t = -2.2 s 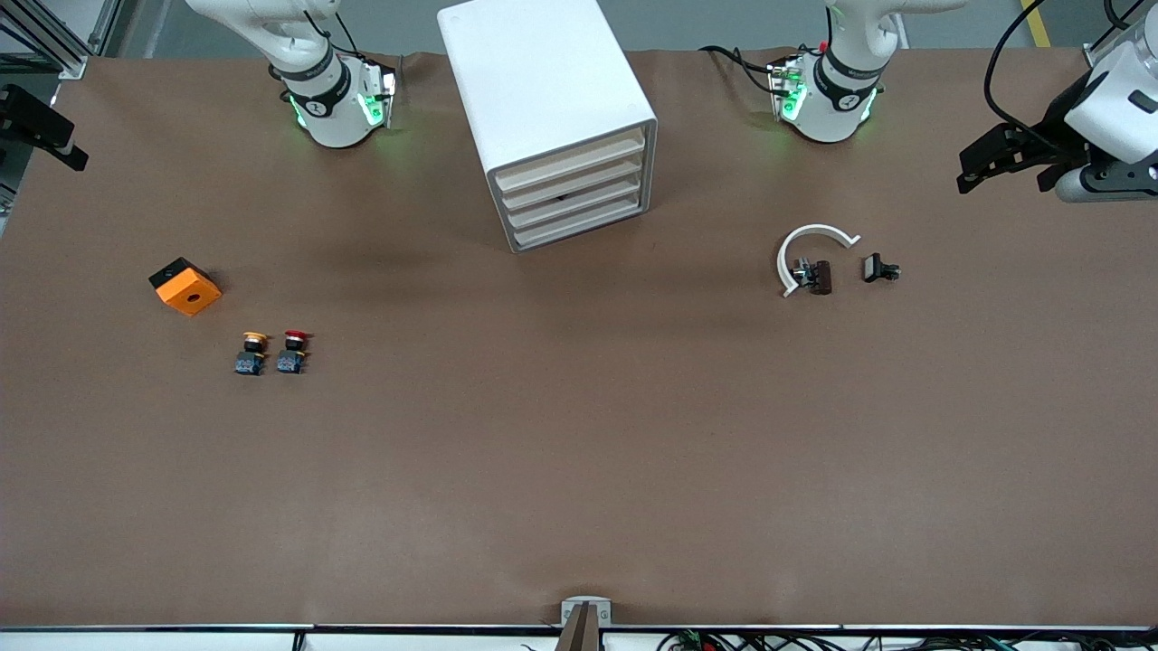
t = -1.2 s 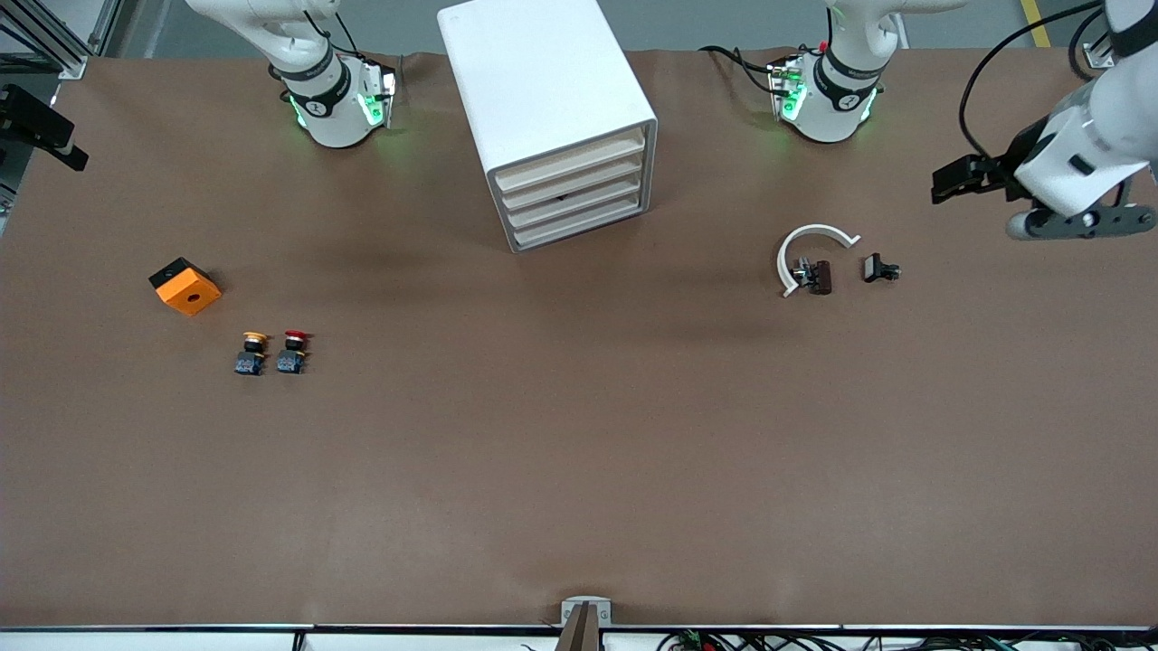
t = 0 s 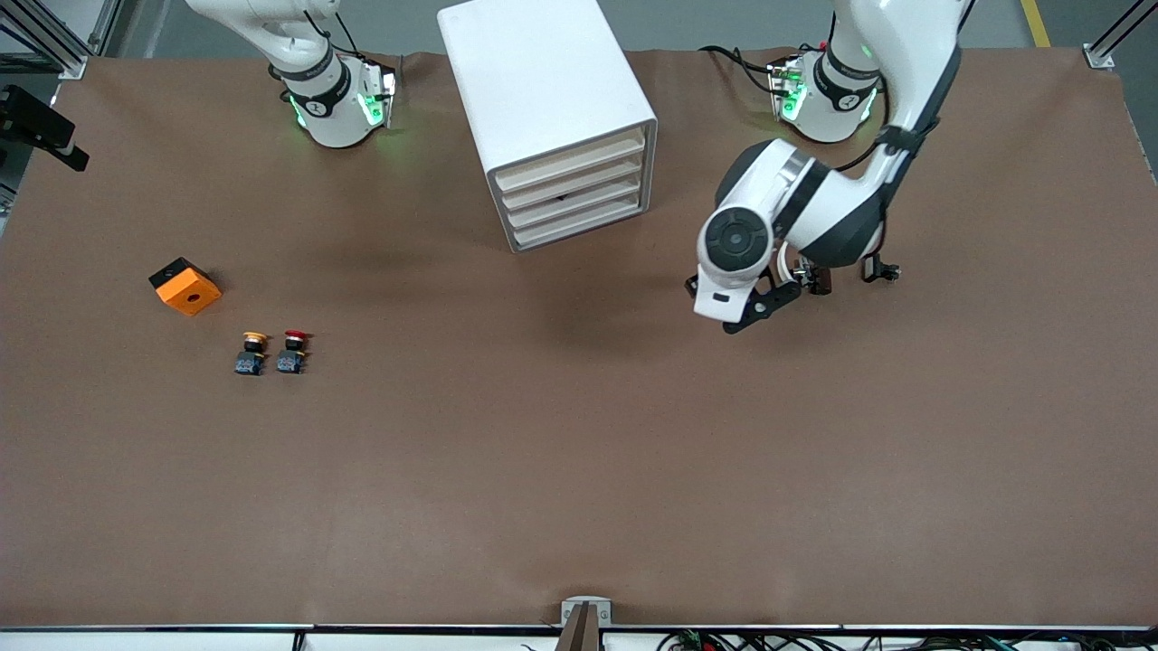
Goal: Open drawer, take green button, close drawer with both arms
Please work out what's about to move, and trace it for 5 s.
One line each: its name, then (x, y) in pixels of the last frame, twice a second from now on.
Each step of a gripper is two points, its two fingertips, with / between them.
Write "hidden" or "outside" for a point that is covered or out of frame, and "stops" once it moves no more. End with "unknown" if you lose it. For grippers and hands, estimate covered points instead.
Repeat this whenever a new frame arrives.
robot's left gripper: (705, 283)/(749, 256) (677, 286)/(704, 247) (655, 274)/(671, 231) (647, 271)/(657, 228) (633, 263)/(637, 223) (634, 250)/(636, 216) (634, 226)/(639, 196) (633, 215)/(637, 195) (631, 210)/(634, 194) (627, 200)/(628, 185) (624, 188)/(625, 184)
robot's right gripper: (5, 161)/(83, 164) (5, 161)/(83, 164) (5, 161)/(83, 164) (5, 161)/(83, 164) (2, 162)/(80, 166) outside/(78, 167) (1, 163)/(79, 167) (7, 163)/(85, 166) (29, 191)/(105, 193) (44, 203)/(118, 204) (87, 251)/(154, 252)

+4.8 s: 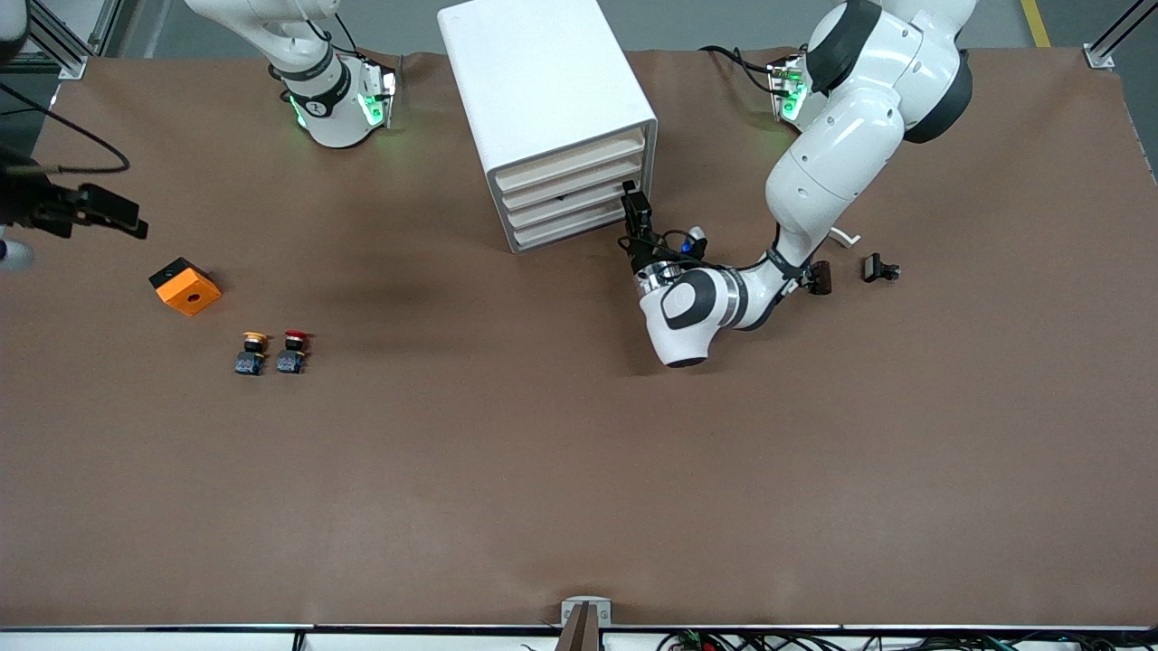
white drawer: (557, 156) (558, 157) (561, 166) (569, 191) (576, 212) (579, 221) stops
green push button: hidden hidden hidden (573, 210) (581, 228) (584, 237) stops
robot's left gripper: (625, 194)/(626, 181) (625, 188)/(625, 184) (627, 195)/(627, 190) (636, 220)/(636, 216) (647, 244)/(647, 240) (647, 253)/(647, 248) (649, 261)/(649, 253) (652, 275)/(653, 248) (654, 285)/(664, 246) (651, 304)/(677, 260) (635, 312)/(673, 278)
robot's right gripper: (72, 230)/(142, 231) (86, 254)/(153, 256) (83, 254)/(151, 256) (106, 248)/(172, 260) (159, 243)/(217, 266) (303, 240)/(358, 267) (452, 230)/(501, 257) (528, 234)/(573, 259) (549, 237)/(594, 258) (558, 239)/(600, 257) (561, 237)/(602, 254)

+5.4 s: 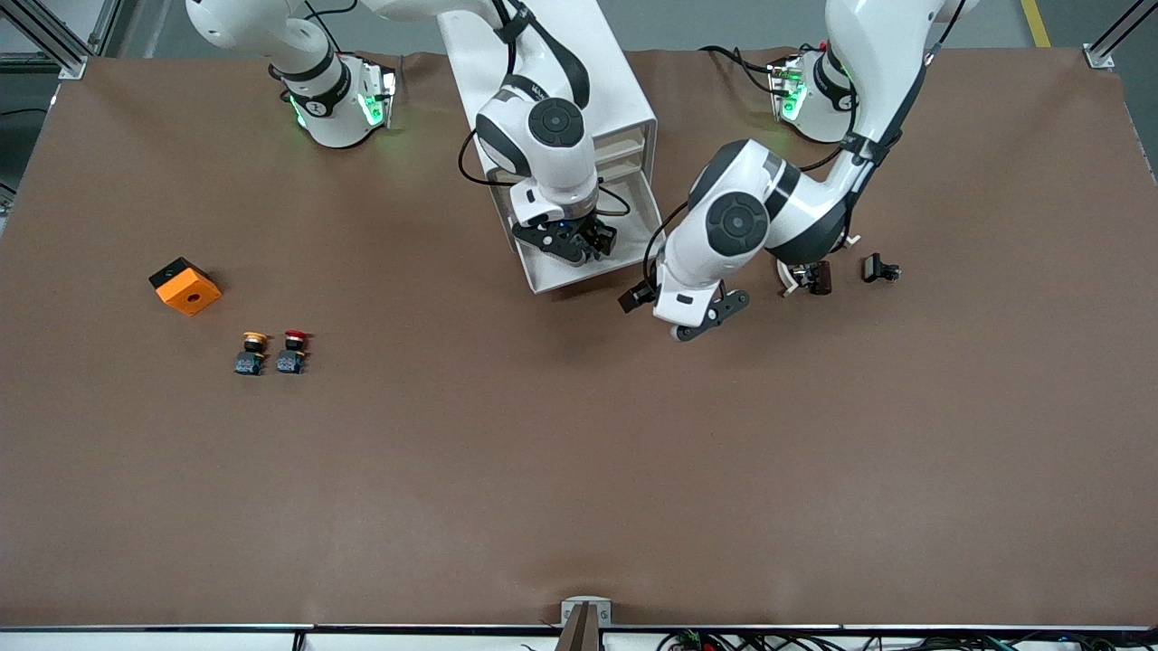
white drawer: (579, 222) (579, 222) (579, 222) (579, 222) (579, 222) (579, 222) (579, 222) (579, 222) (579, 221) (575, 210) (570, 193)
green push button: (586, 239) (586, 237) (560, 265) (452, 309) (384, 339) (366, 348) (348, 358) (331, 358) (336, 357) stops
robot's left gripper: (631, 302)/(674, 278) (636, 314)/(681, 296) (628, 309)/(673, 292) (625, 306)/(670, 290) (619, 302)/(665, 286) (613, 296)/(660, 283) (607, 294)/(653, 282) (600, 294)/(645, 282) (589, 282)/(633, 270) (581, 273)/(625, 261) (571, 254)/(614, 240)
robot's right gripper: (563, 239)/(599, 254) (571, 246)/(590, 254) (535, 273)/(556, 282) (429, 324)/(452, 332) (365, 354)/(387, 359) (338, 373)/(358, 376) (332, 373)/(352, 374) (314, 369)/(334, 370) (326, 365)/(345, 366) stops

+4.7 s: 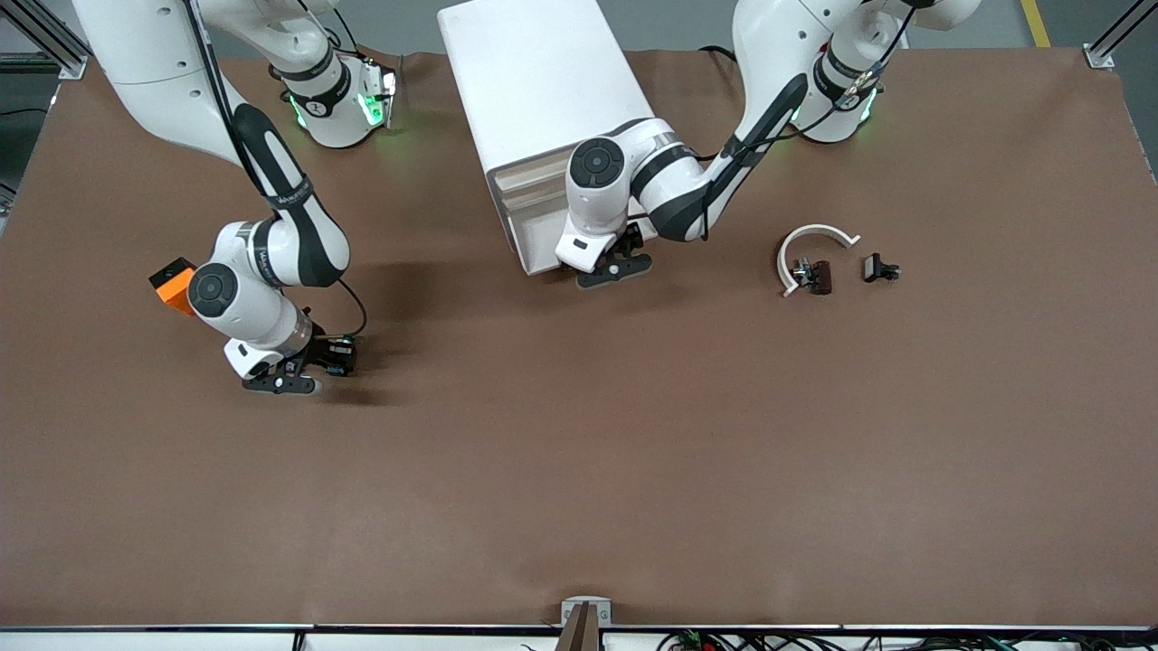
white drawer: (574, 204) (568, 186) (562, 169) (558, 158) stops
robot's left gripper: (577, 266)/(621, 253) (569, 251)/(611, 236) (565, 238)/(605, 220) (560, 233)/(599, 211) (558, 233)/(596, 211) (552, 244)/(590, 220) (590, 290)/(631, 262) (682, 286)/(737, 272) (862, 239)/(928, 241) (950, 219)/(1015, 222) (966, 202)/(1034, 206)
robot's right gripper: (329, 365)/(348, 366) (316, 365)/(356, 367) (295, 366)/(342, 366) (189, 323)/(246, 320) (104, 281)/(170, 280) (39, 277)/(112, 278) (15, 234)/(92, 235) (8, 184)/(85, 185) (12, 163)/(89, 163) (27, 165)/(103, 165) (17, 163)/(93, 165)

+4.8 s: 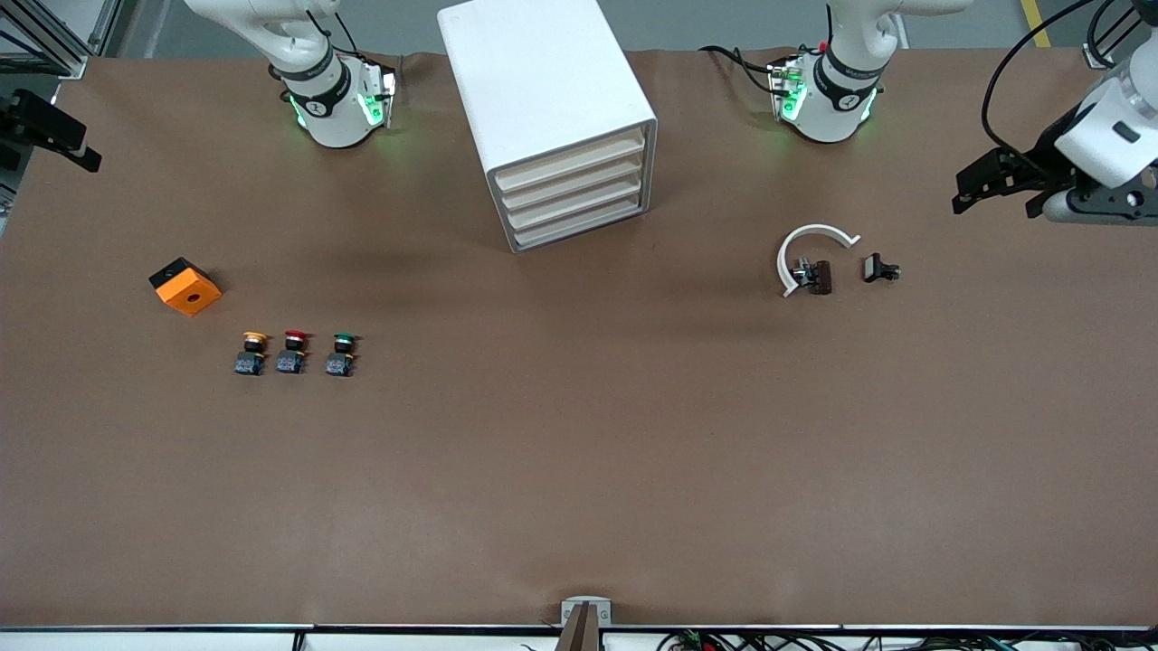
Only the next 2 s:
robot's left gripper: (957, 208)/(1025, 212) (964, 195)/(1033, 198) (970, 186)/(1040, 188) stops

